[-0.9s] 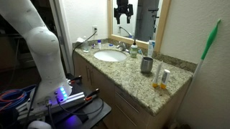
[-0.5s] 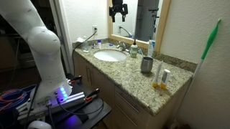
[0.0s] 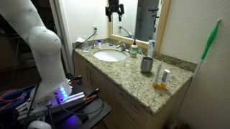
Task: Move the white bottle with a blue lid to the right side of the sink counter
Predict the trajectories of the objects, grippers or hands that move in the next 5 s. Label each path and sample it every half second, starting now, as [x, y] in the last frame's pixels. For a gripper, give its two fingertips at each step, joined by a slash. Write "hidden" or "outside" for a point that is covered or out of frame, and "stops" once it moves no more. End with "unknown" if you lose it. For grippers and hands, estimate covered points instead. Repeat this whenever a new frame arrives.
gripper: [120, 21]/[111, 22] [111, 22]/[102, 22] [110, 24]/[101, 24] [105, 24]/[97, 25] [103, 27]/[95, 28] [101, 34]/[94, 34] [102, 35]/[95, 35] [104, 39]/[97, 39] [103, 40]/[97, 40] [103, 42]/[97, 42] [101, 43]/[98, 43]

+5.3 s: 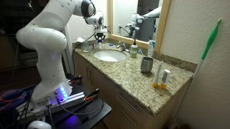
white bottle with blue lid: [100, 44] [102, 38] [103, 30] [109, 32] [115, 34] [124, 36] [129, 37] [134, 41] [140, 47] [145, 53] [146, 56]
gripper: [101, 43]/[98, 43] [104, 36]/[101, 36] [105, 28]/[102, 28] [110, 28]/[107, 28] [115, 32]/[112, 31] [127, 34]/[124, 33] [129, 34]/[126, 33] [143, 38]/[141, 37] [144, 43]/[143, 41] [148, 50]/[147, 49] [147, 53]/[146, 52]

